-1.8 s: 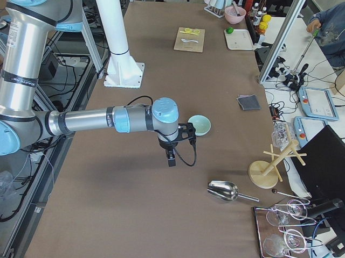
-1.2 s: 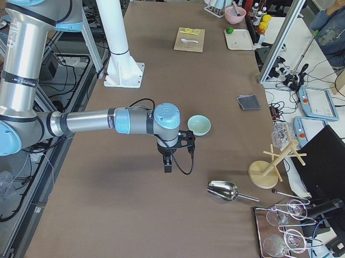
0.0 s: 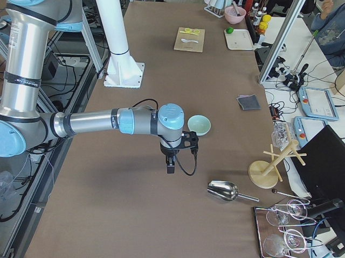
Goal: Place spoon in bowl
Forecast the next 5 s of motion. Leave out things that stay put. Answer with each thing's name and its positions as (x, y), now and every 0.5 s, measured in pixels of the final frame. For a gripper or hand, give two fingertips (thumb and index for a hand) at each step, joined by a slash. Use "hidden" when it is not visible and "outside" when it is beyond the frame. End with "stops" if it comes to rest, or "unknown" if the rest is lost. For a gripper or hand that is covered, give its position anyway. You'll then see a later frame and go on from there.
light green bowl: (199, 125) (199, 125) (199, 125) (199, 125) (199, 125) (199, 125) (199, 125) (199, 125) (199, 125) (195, 115) (188, 98)
human hand: (330, 4)/(327, 1) (330, 5)/(329, 1) (331, 6)/(331, 2) (332, 7)/(334, 3) (335, 6)/(338, 5) (339, 5)/(341, 6) (341, 5)/(344, 7) (341, 4)/(344, 7) (340, 4)/(343, 7) (334, 9)/(335, 12) (324, 19)/(322, 20)
robot's left gripper: outside/(191, 1) outside/(191, 2) outside/(192, 1) outside/(195, 1) (201, 1)/(200, 5) (203, 14)/(203, 18) (200, 28)/(200, 33) (199, 29)/(199, 34) (198, 30)/(198, 34) (195, 35)/(195, 39) (193, 38)/(193, 42)
robot's right gripper: (169, 152)/(170, 171) (170, 153)/(171, 172) (173, 153)/(175, 171) (175, 148)/(178, 166) (180, 135)/(184, 153) (194, 125)/(196, 140) (198, 132)/(199, 145) (197, 134)/(197, 145) (197, 135)/(198, 138) (197, 113)/(197, 114) (188, 90)/(187, 91)

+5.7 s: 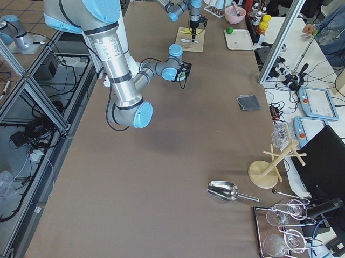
white spoon: (189, 41) (189, 41) (189, 43) (188, 47) (179, 67) (182, 70) stops
robot's left gripper: (192, 40)/(192, 42) (192, 41)/(192, 43) (192, 43)/(192, 44) (192, 47)/(192, 48) (183, 57)/(183, 58) (188, 49)/(189, 53) (198, 30)/(197, 35) (203, 11)/(200, 15) (201, 2)/(198, 7) outside/(195, 4) outside/(193, 4)
robot's right gripper: (176, 80)/(175, 81) (176, 76)/(175, 79) (184, 73)/(180, 84) (189, 92)/(186, 104) (189, 103)/(186, 116) (187, 103)/(184, 116) (188, 115)/(186, 129) (189, 143)/(189, 159) (185, 167)/(187, 186) (183, 170)/(185, 190) (184, 170)/(186, 189)

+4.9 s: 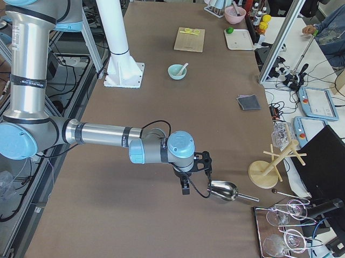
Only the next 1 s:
human hand: (308, 32)/(303, 32) (311, 36)/(307, 36) (312, 37)/(308, 37)

